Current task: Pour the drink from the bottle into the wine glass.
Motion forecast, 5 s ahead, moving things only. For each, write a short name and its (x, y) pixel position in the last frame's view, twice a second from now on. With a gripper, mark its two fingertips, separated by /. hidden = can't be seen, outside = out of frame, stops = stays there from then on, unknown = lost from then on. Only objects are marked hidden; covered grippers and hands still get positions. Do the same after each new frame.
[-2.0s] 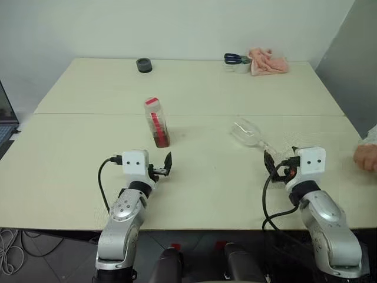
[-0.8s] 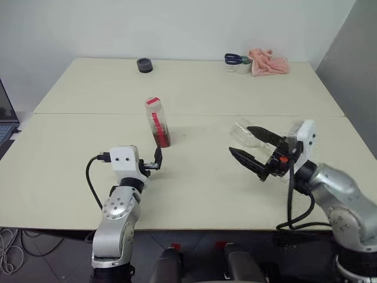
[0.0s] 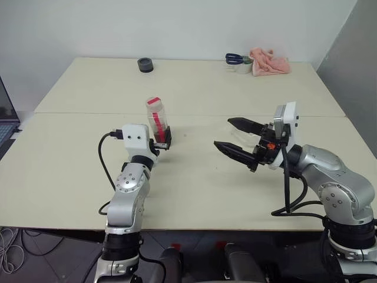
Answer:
clear drink bottle with red tape: (158, 124) (158, 124) (158, 124) (156, 125) (158, 125) (170, 127) (191, 131) (207, 135) (208, 137) (205, 142) (193, 163)
white bottle cap with red tape: (153, 103) (153, 103) (153, 103) (150, 105) (153, 105) (166, 106) (189, 109) (207, 113) (209, 115) (207, 118) (195, 135)
left gripper: (141, 126)/(169, 125) (143, 111)/(172, 110) (142, 106)/(168, 105) (145, 107)/(164, 106) (143, 109)/(167, 108) (161, 111)/(180, 113) (187, 115)/(205, 120) (206, 119)/(222, 126) (209, 120)/(225, 128) (209, 125)/(223, 134) (210, 146)/(214, 164)
right gripper: (214, 142)/(227, 120) (213, 140)/(229, 118) (213, 140)/(229, 119) (214, 143)/(229, 121) (214, 142)/(229, 121) (212, 133)/(229, 114) (208, 119)/(228, 102) (202, 113)/(224, 99) (196, 121)/(215, 107) (199, 120)/(209, 110) (191, 141)/(191, 123)

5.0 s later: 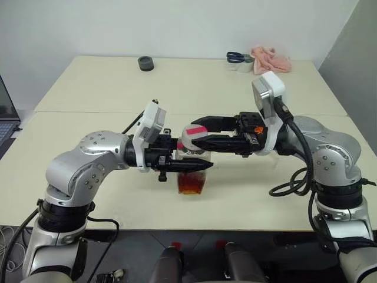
clear drink bottle with red tape: (193, 163) (199, 155) (206, 147) (204, 148) (201, 154) (197, 160) (200, 150) (203, 145) stops
white bottle cap with red tape: (195, 135) (201, 128) (207, 122) (206, 123) (203, 128) (200, 134) (201, 123) (204, 118) stops
left gripper: (210, 146)/(214, 164) (212, 138)/(219, 153) (214, 131)/(223, 142) (214, 133)/(223, 145) (214, 139)/(220, 153) (213, 144)/(217, 160) (213, 134)/(219, 147) (214, 128)/(222, 141) stops
right gripper: (191, 141)/(191, 123) (194, 132)/(202, 115) (197, 123)/(214, 108) (204, 124)/(216, 110) (212, 131)/(220, 113) (221, 139)/(225, 115) (210, 132)/(221, 108) (196, 125)/(213, 102) (199, 125)/(216, 104) (204, 127)/(221, 106) (199, 129)/(214, 106)

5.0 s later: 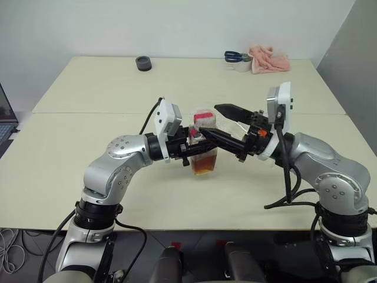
clear drink bottle with red tape: (203, 145) (203, 144) (201, 146) (197, 160) (199, 156) (201, 155) (204, 153) (205, 152) (191, 140) (158, 110) (141, 113)
white bottle cap with red tape: (205, 119) (205, 119) (206, 111) (228, 93) (276, 96) (297, 119) (317, 143) (314, 151) (312, 153) hidden hidden
left gripper: (214, 128)/(223, 140) (214, 128)/(223, 140) (213, 129)/(221, 141) (210, 144)/(216, 158) (212, 140)/(218, 154) (214, 138)/(221, 152) (217, 137)/(224, 151) (217, 135)/(225, 150) (198, 123)/(209, 134) (152, 94)/(170, 97) (131, 98)/(150, 97)
right gripper: (199, 129)/(214, 106) (194, 120)/(203, 107) (196, 114)/(204, 100) (218, 97)/(227, 83) (266, 94)/(279, 87) (284, 116)/(300, 111) (303, 137)/(320, 135) (297, 141)/(326, 138) (284, 136)/(309, 128) (250, 127)/(266, 107) (225, 146)/(234, 122)

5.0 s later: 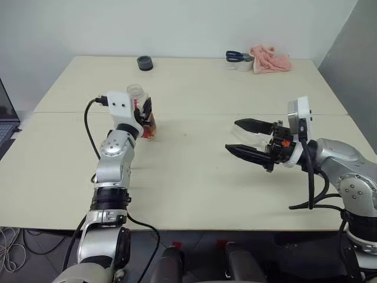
clear drink bottle with red tape: (141, 113) (141, 119) (140, 119) (140, 119) (140, 119) (140, 119) (140, 119) (140, 119) (139, 120) (135, 124) (131, 127)
white bottle cap with red tape: hidden hidden hidden (312, 153) (312, 153) (312, 153) (312, 153) (312, 153) (310, 152) (305, 151) (299, 150)
clear wine glass: (256, 138) (256, 138) (256, 138) (256, 138) (256, 138) (256, 138) (235, 126) (214, 115) (199, 116) (201, 122) (203, 128)
left gripper: (131, 98)/(150, 97) (129, 106)/(152, 105) (127, 129)/(154, 129) (150, 137)/(173, 145) (179, 144)/(198, 161) (202, 149)/(217, 173) (187, 156)/(205, 176) (173, 164)/(194, 178) (156, 167)/(181, 179) (143, 170)/(170, 180) (130, 173)/(159, 180)
right gripper: (225, 146)/(234, 122) (223, 141)/(233, 120) (222, 149)/(234, 126) (233, 151)/(244, 130) (246, 151)/(256, 133) (256, 152)/(266, 136) (233, 140)/(242, 130) (211, 128)/(217, 123) (195, 128)/(200, 126) (194, 133)/(199, 131) (193, 139)/(198, 136)

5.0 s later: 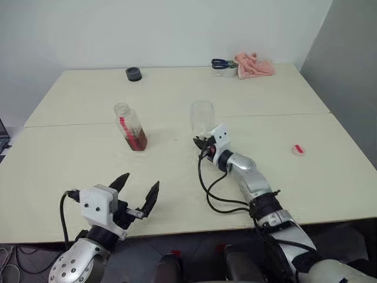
clear drink bottle with red tape: (131, 127) (130, 127) (130, 127) (132, 126) (133, 124) (137, 122) (140, 121) (138, 121) (145, 115) (167, 74) (172, 77)
white bottle cap with red tape: (299, 150) (299, 150) (299, 150) (303, 151) (303, 151) (309, 154) (313, 156) (312, 156) (313, 156) hidden hidden
clear wine glass: (203, 128) (194, 117) (196, 120) (199, 119) (200, 117) (205, 118) (209, 118) (209, 118) (209, 118) (206, 116) (206, 116)
left gripper: (130, 173)/(159, 180) (118, 166)/(150, 172) (120, 161)/(151, 166) (109, 159)/(140, 161) (102, 140)/(132, 141) (112, 130)/(140, 134) (128, 121)/(151, 130) (134, 117)/(156, 122) (139, 112)/(156, 116) (167, 67)/(181, 80) (174, 65)/(180, 83)
right gripper: (193, 139)/(198, 136) (187, 129)/(192, 127) (182, 136)/(202, 126) (208, 146)/(224, 132) (201, 167)/(207, 140) (196, 160)/(204, 134) (196, 158)/(205, 134) (196, 156)/(207, 133) (205, 138)/(221, 119) (220, 114)/(239, 98) (218, 114)/(237, 98)

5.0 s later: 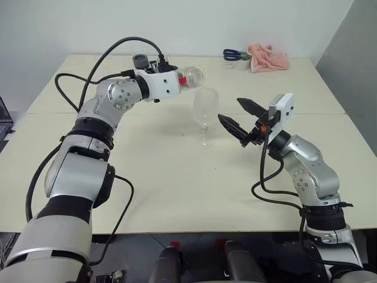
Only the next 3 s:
clear drink bottle with red tape: (172, 77) (172, 75) (173, 74) (175, 72) (173, 70) (176, 63) (144, 93)
left gripper: (174, 65)/(180, 83) (176, 61)/(177, 81) (177, 60)/(176, 80) (178, 58)/(175, 78) (176, 57)/(173, 77) (175, 49)/(181, 70) (138, 96)/(156, 98)
right gripper: (218, 114)/(237, 98) (217, 114)/(236, 98) (217, 114)/(236, 98) (217, 113)/(236, 97) (217, 113)/(236, 97) (216, 113)/(235, 98) (210, 154)/(223, 131)

